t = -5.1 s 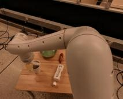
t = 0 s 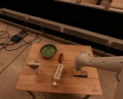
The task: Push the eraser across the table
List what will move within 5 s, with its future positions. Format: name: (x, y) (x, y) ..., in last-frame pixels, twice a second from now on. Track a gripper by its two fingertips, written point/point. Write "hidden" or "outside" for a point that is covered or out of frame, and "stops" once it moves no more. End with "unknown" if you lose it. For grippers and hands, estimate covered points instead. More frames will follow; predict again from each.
black and orange eraser: (81, 74) (82, 74) (82, 74) (83, 74) (83, 74) (84, 74) (85, 74) (85, 74) (86, 75) (86, 75) (87, 75)
robot's right gripper: (73, 74)/(74, 64) (79, 73)/(80, 63) (77, 67)/(78, 60) (74, 63)/(74, 61) (80, 68)/(81, 62) (81, 69)/(82, 65) (79, 70)/(81, 64) (82, 68)/(83, 67) (79, 67)/(80, 66) (79, 69)/(80, 65) (79, 69)/(80, 66)

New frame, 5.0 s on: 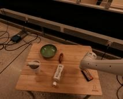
robot's right gripper: (79, 69)/(80, 66) (79, 71)/(81, 65) (79, 70)/(80, 66) (80, 71)/(82, 66) (82, 70)/(83, 68) (82, 70)/(83, 68) (85, 70)/(86, 68) (86, 71)/(87, 70) (86, 69)/(87, 68) (85, 69)/(87, 67) (85, 71)/(88, 66)

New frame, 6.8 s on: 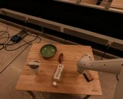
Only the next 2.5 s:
black and orange eraser: (87, 75) (89, 75) (92, 76) stops
robot's right gripper: (78, 73)/(78, 72) (83, 72)/(84, 71) (91, 71)/(91, 70) (92, 72)/(92, 71) (87, 72)/(87, 72) (80, 75)/(81, 74)

